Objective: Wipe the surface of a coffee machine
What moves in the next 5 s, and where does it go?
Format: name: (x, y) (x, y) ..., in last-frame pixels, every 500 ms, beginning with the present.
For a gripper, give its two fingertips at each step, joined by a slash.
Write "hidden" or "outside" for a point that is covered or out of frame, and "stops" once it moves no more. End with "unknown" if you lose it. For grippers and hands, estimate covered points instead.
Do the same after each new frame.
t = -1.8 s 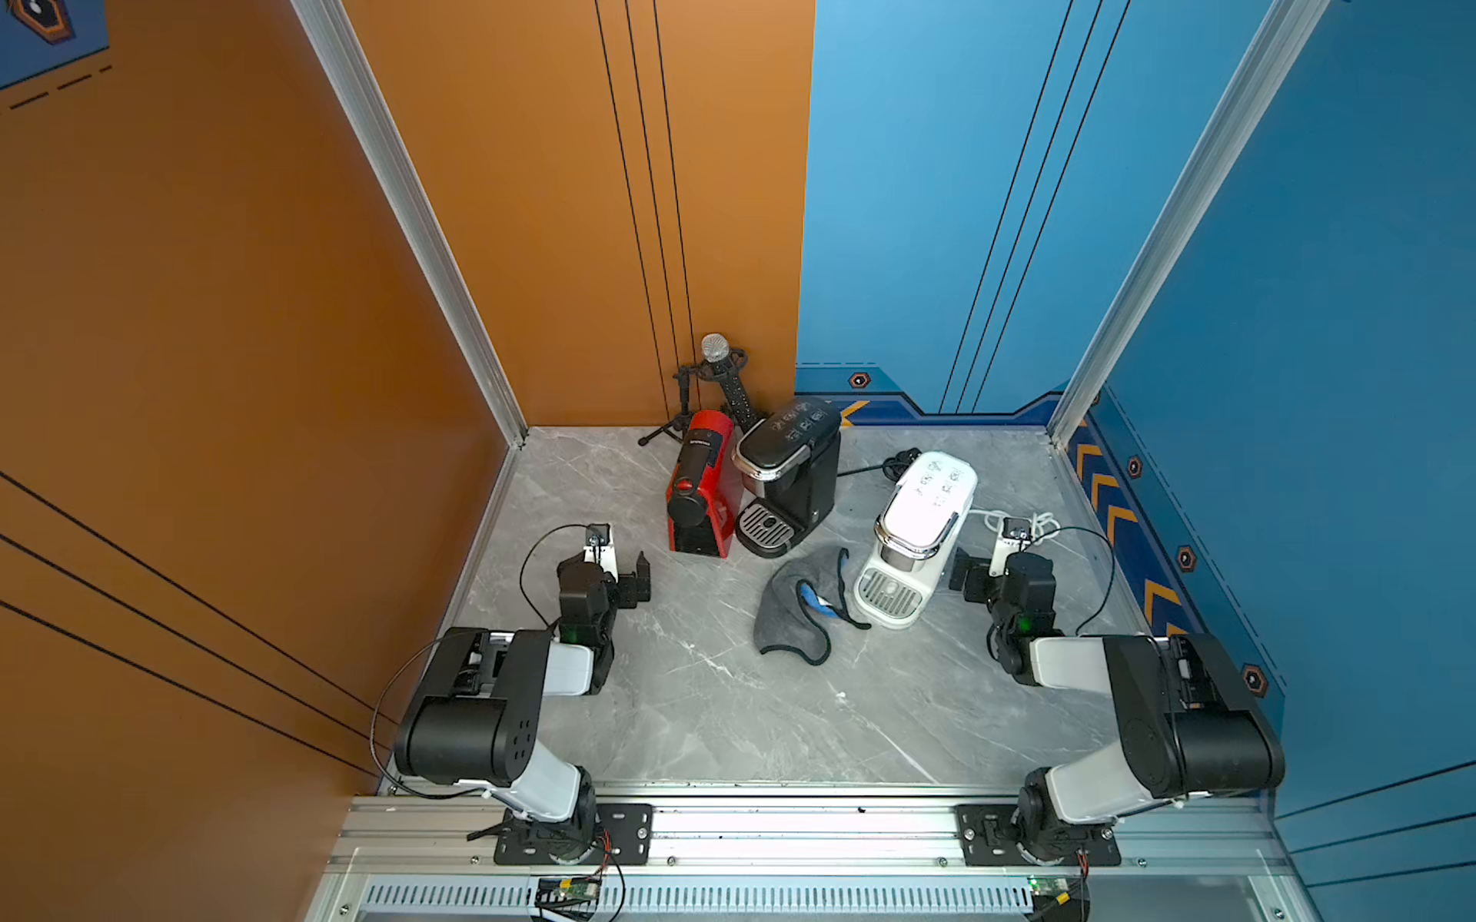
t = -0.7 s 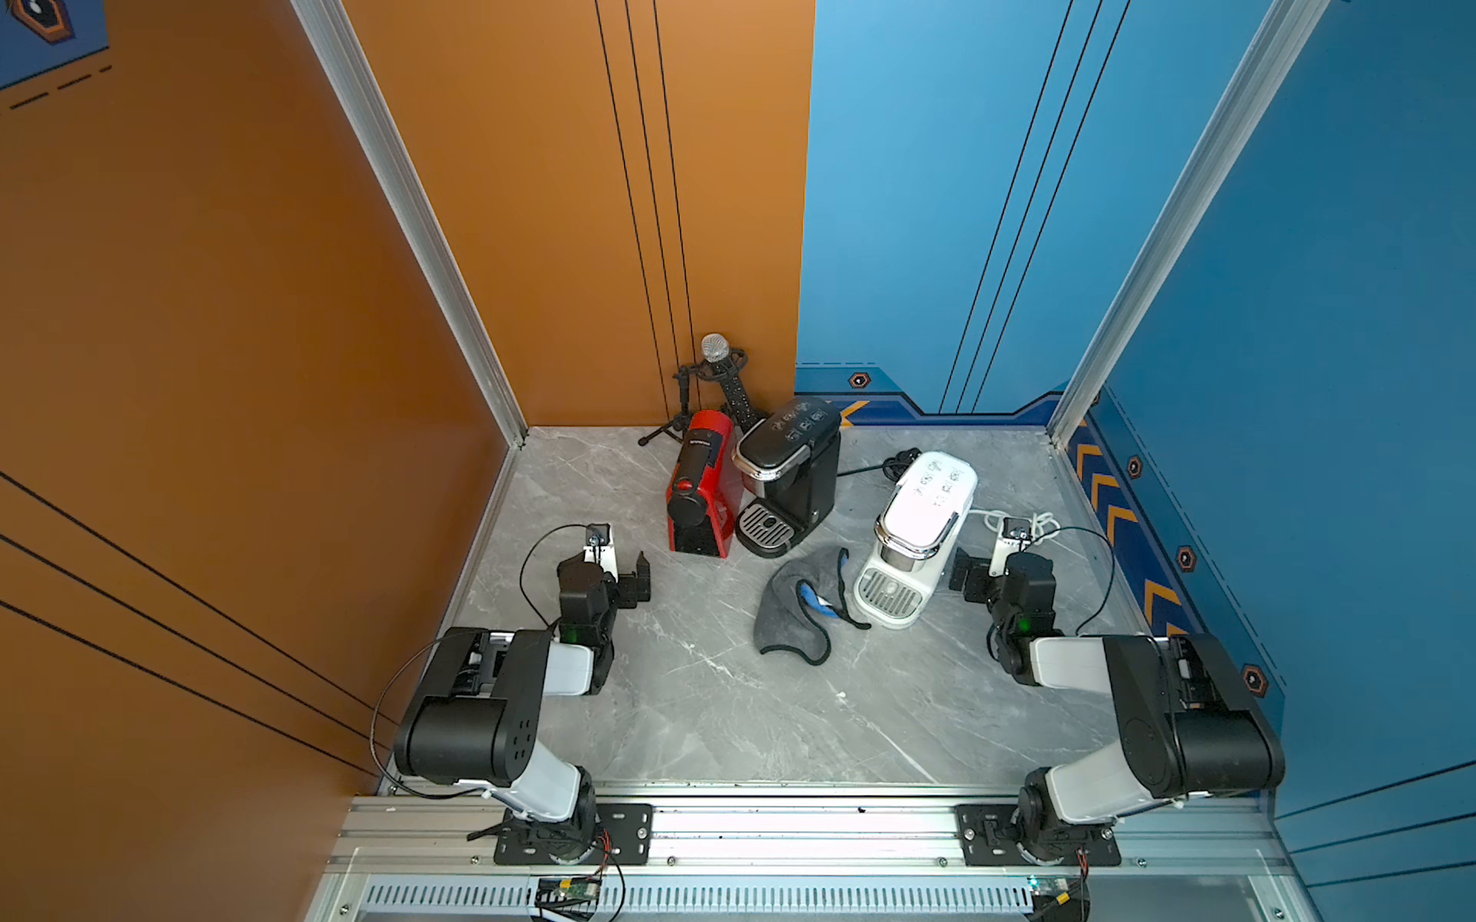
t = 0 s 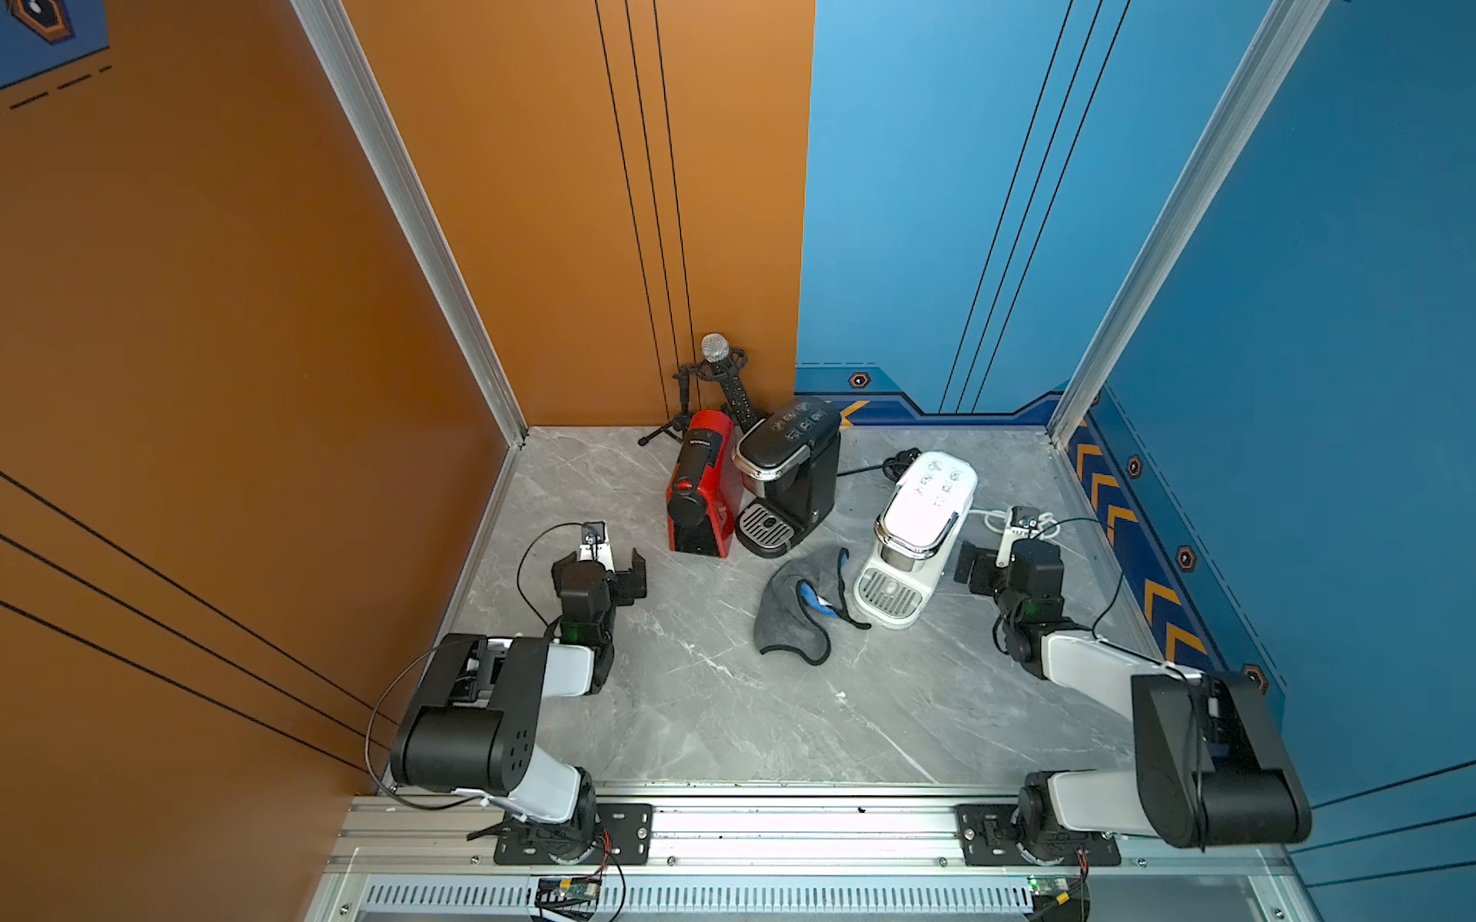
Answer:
gray and blue cloth: (803, 606) (803, 606) (803, 606) (802, 609) (800, 613) (798, 617) (827, 596) (865, 567) (920, 530) (925, 493) (965, 469)
robot's left gripper: (578, 554)/(634, 552) (571, 536)/(631, 532) (681, 571)/(735, 584) (664, 589)/(720, 598) (663, 590)/(720, 597) (664, 592)/(720, 599) (695, 580)/(748, 583) (761, 552)/(801, 553) (783, 554)/(826, 557) (813, 566)/(857, 573) (807, 573)/(852, 580)
robot's right gripper: (966, 544)/(1023, 553) (987, 527)/(1044, 547) (823, 563)/(882, 535) (781, 625)/(831, 592) (779, 625)/(826, 597) (783, 621)/(794, 614) (808, 567)/(814, 564) (856, 560)/(861, 558) (930, 528)/(936, 527) (929, 496)/(935, 496) (968, 464)/(974, 466)

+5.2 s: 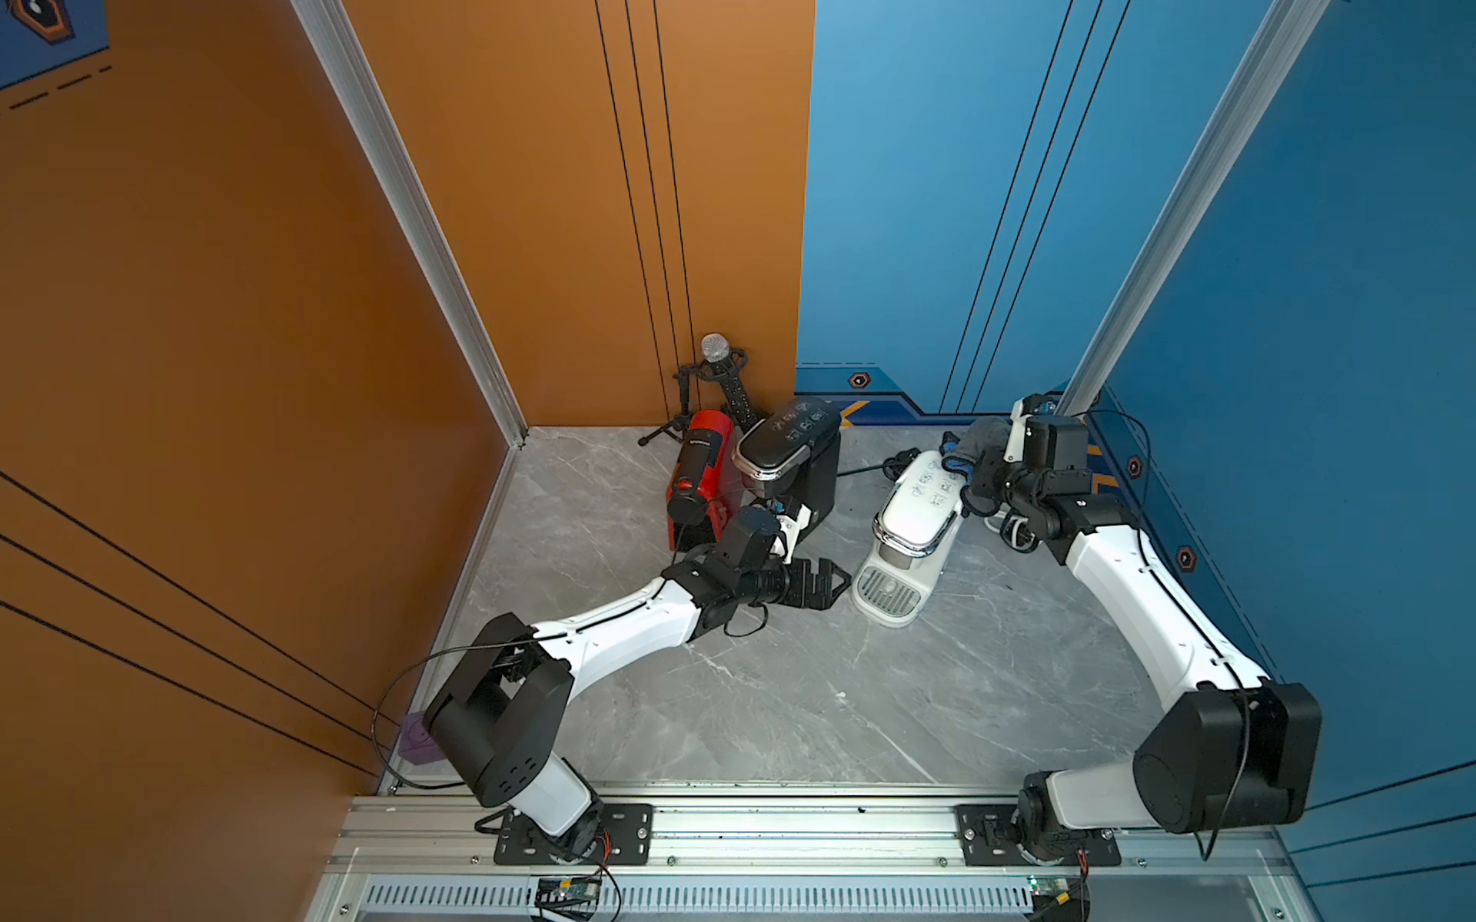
gray and blue cloth: (985, 459) (947, 478) (937, 475) (972, 462) (989, 508) (949, 485) (917, 496) (957, 498) (983, 539) (976, 550) (969, 561)
robot's left gripper: (804, 574)/(849, 581) (827, 597)/(875, 605) (831, 601)/(882, 608) (826, 600)/(878, 609) (831, 595)/(881, 604) (838, 596)/(875, 602) stops
robot's right gripper: (980, 462)/(986, 464) (960, 483)/(967, 483) (922, 491)/(929, 490) (976, 463)/(983, 464) (985, 500)/(991, 501) (948, 487)/(954, 487) (901, 504)/(907, 502) (967, 495)/(974, 495) (971, 527)/(976, 529) (955, 550)/(960, 552) (952, 554)/(956, 557)

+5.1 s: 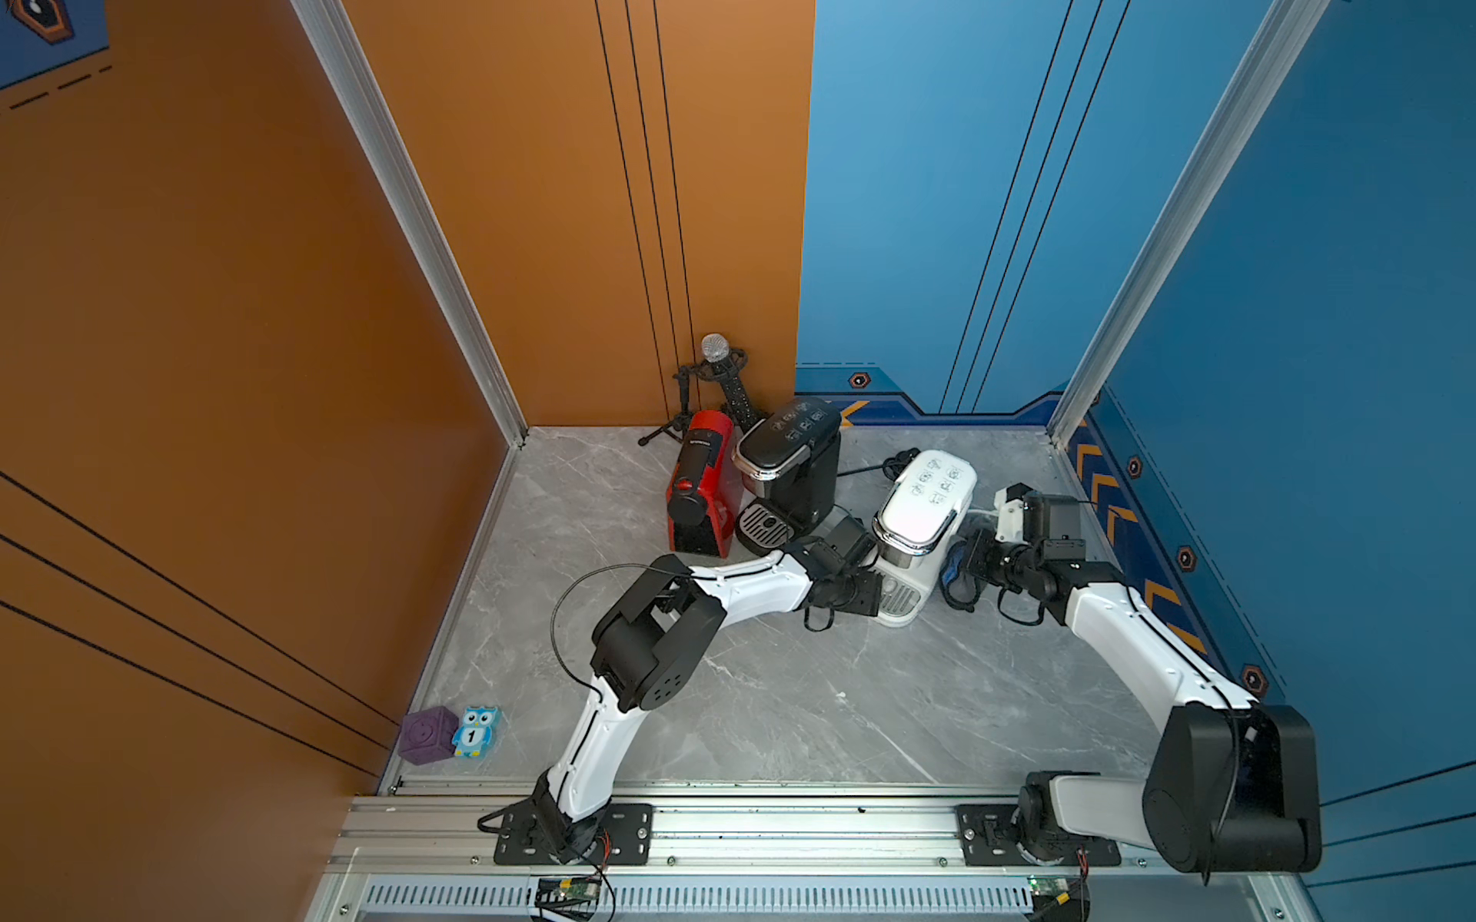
gray and blue cloth: (969, 562) (979, 542) (968, 560) (962, 573) (975, 549) (977, 543) (966, 569) (976, 532) (983, 469) (978, 443) (961, 482)
robot's right gripper: (954, 548)/(959, 551) (974, 518)/(979, 520) (957, 546)/(961, 549) (948, 564)/(951, 568) (966, 520)/(969, 523) (963, 523)/(966, 527) (949, 561)/(952, 565) (972, 514)/(975, 517) (1000, 441)/(1002, 444) (963, 438)/(965, 441) (929, 491)/(931, 494)

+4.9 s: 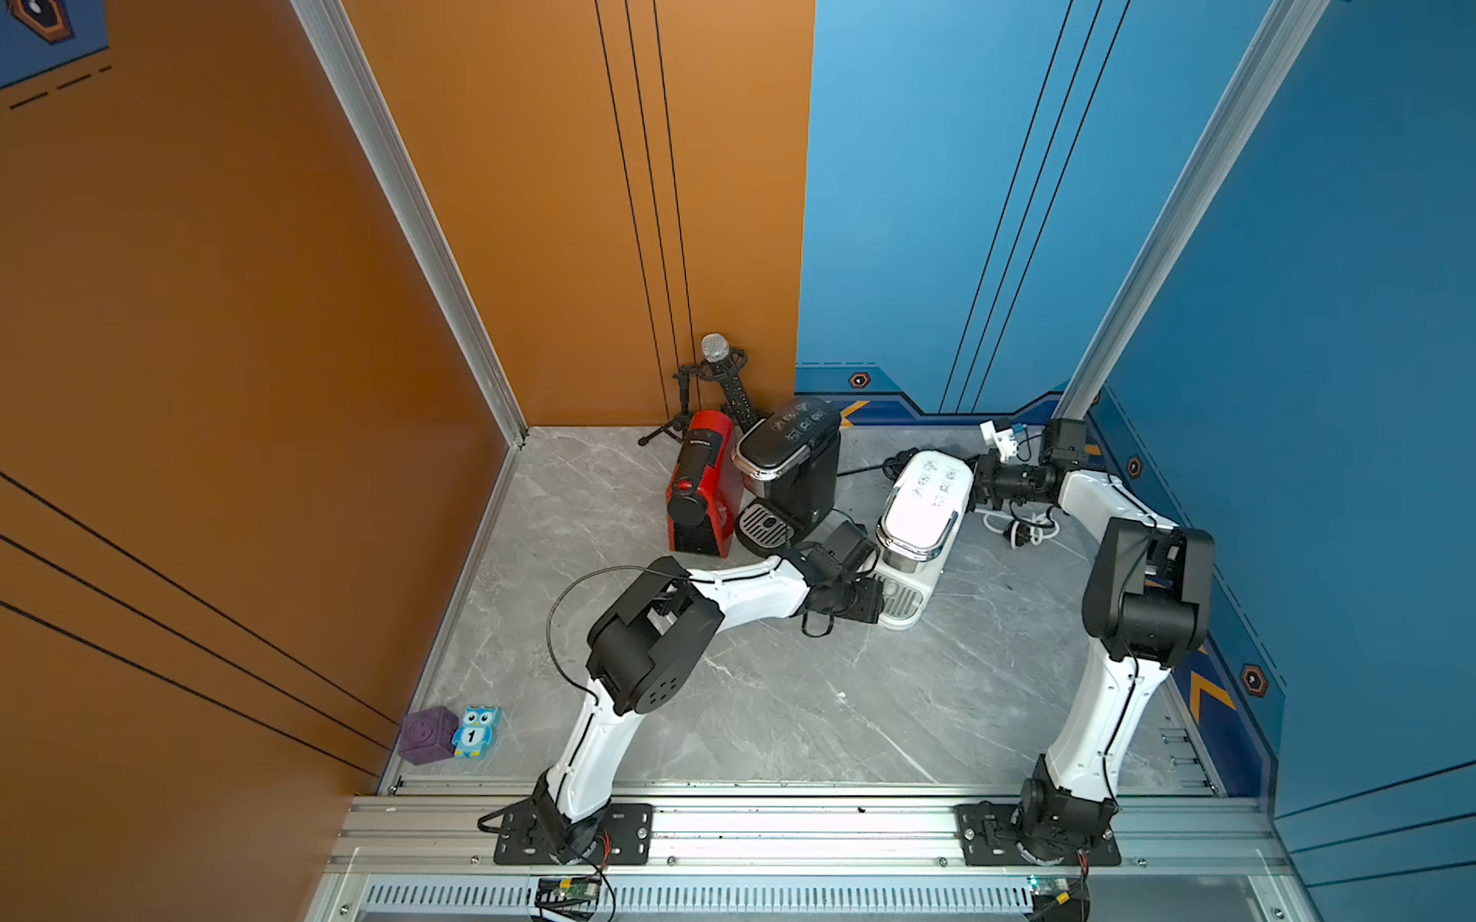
gray and blue cloth: (962, 473) (957, 519) (957, 494) (954, 499) (944, 514) (932, 473) (982, 417) (1017, 468) (1015, 549) (967, 609) (932, 609)
robot's left gripper: (850, 602)/(882, 608) (850, 603)/(882, 609) (850, 603)/(882, 609) (851, 602)/(883, 608) (855, 602)/(888, 607) (871, 591)/(903, 592) (881, 575)/(910, 571) stops
robot's right gripper: (936, 475)/(938, 478) (925, 521)/(927, 524) (934, 480)/(935, 483) (928, 495)/(930, 498) (916, 528)/(919, 530) (912, 483)/(916, 485) (980, 407)/(983, 410) (1018, 459)/(1024, 462) (1018, 540)/(1024, 542) (958, 607)/(963, 610) (929, 584)/(932, 587)

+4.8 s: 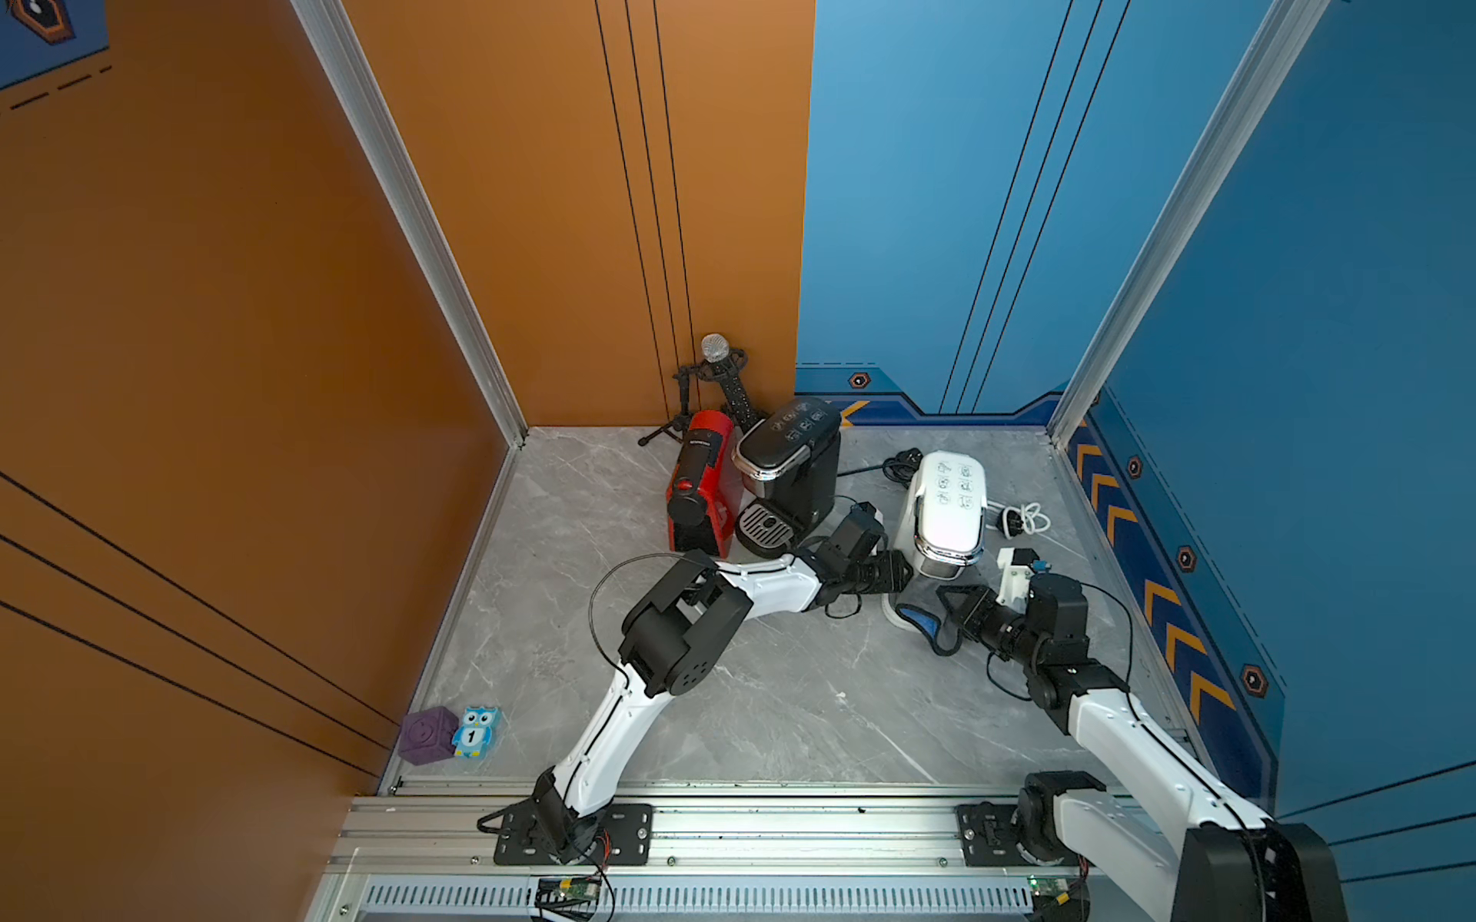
gray and blue cloth: (934, 613) (928, 602) (938, 585) (949, 572) (955, 577) (970, 582) (960, 578) (962, 564) (987, 543) (949, 552) (891, 577)
robot's left gripper: (883, 575)/(911, 572) (880, 576)/(909, 574) (881, 578)/(910, 576) (882, 578)/(910, 576) (882, 579)/(911, 578) (882, 579)/(912, 578) (883, 581)/(912, 580) (883, 582)/(912, 581) (876, 592)/(907, 591) (830, 609)/(857, 604) (834, 585)/(859, 580)
robot's right gripper: (938, 591)/(942, 594) (922, 570)/(924, 572) (944, 553)/(946, 556) (967, 536)/(969, 539) (959, 561)/(961, 564) (1005, 559)/(1009, 563) (970, 558)/(972, 562) (975, 554)/(976, 557) (1010, 545)/(1011, 548) (903, 547)/(905, 545) (878, 575)/(882, 572)

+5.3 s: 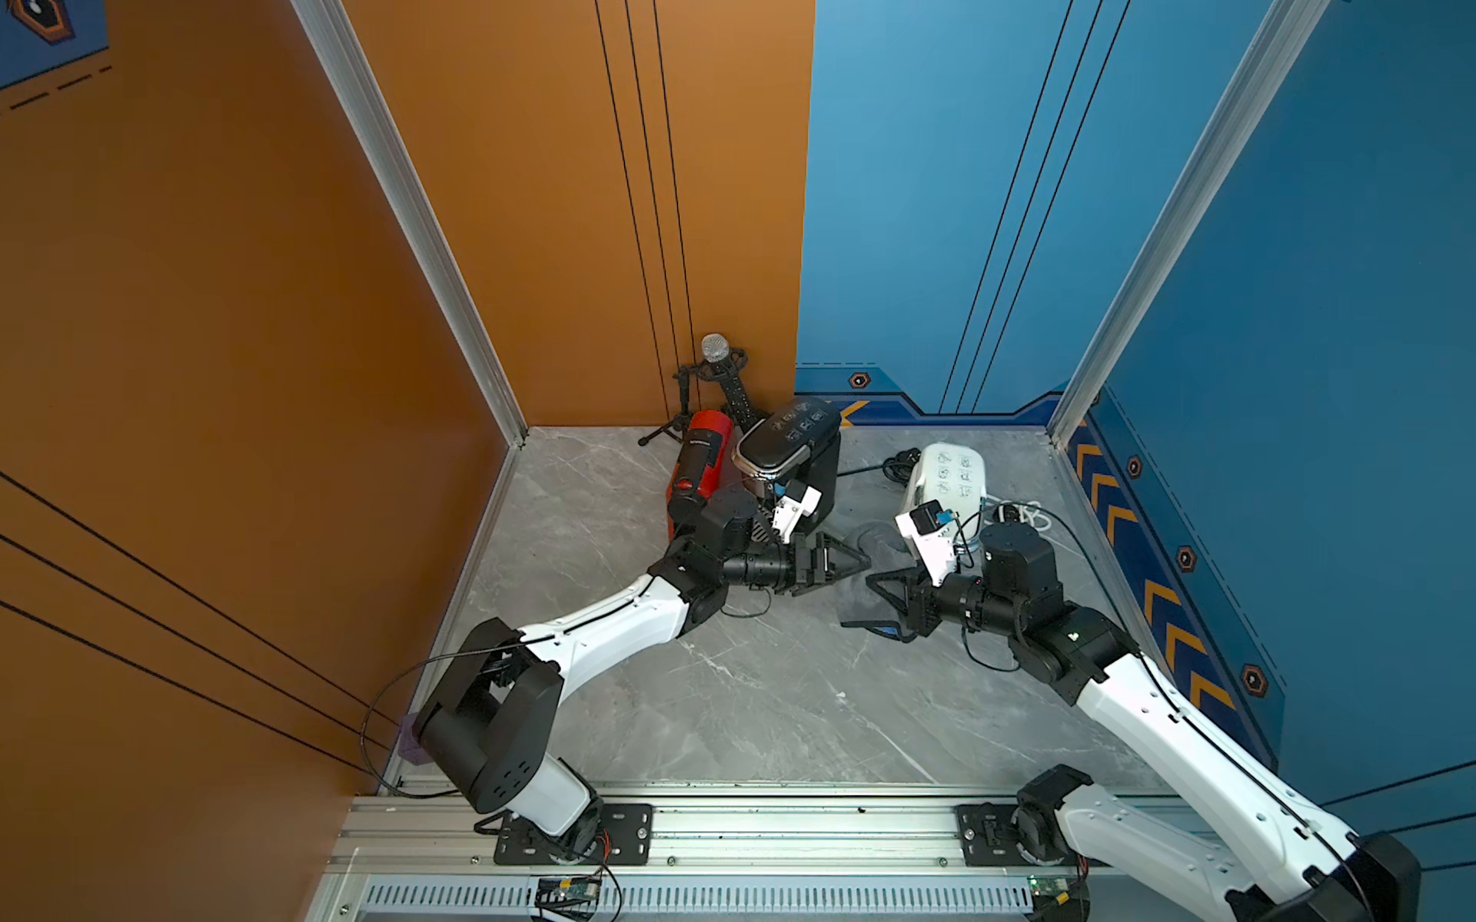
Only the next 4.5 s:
gray and blue cloth: (874, 588) (867, 590) (864, 592) (860, 595) (863, 594) (883, 568) (902, 569) (922, 588) (926, 596) (895, 556)
robot's left gripper: (846, 573)/(868, 563) (864, 566)/(885, 555) (879, 555)/(881, 554) (848, 573)/(849, 573) (873, 549)/(876, 549) (892, 527)/(894, 526) (911, 523)/(913, 522) (938, 555)/(940, 554) (935, 558)/(937, 558) (902, 511)/(904, 510)
robot's right gripper: (867, 580)/(871, 577) (859, 588)/(863, 585) (858, 581)/(863, 579) (904, 556)/(929, 552) (920, 559)/(946, 559) (928, 561)/(954, 560) (935, 557)/(962, 557) (947, 561)/(975, 564) stops

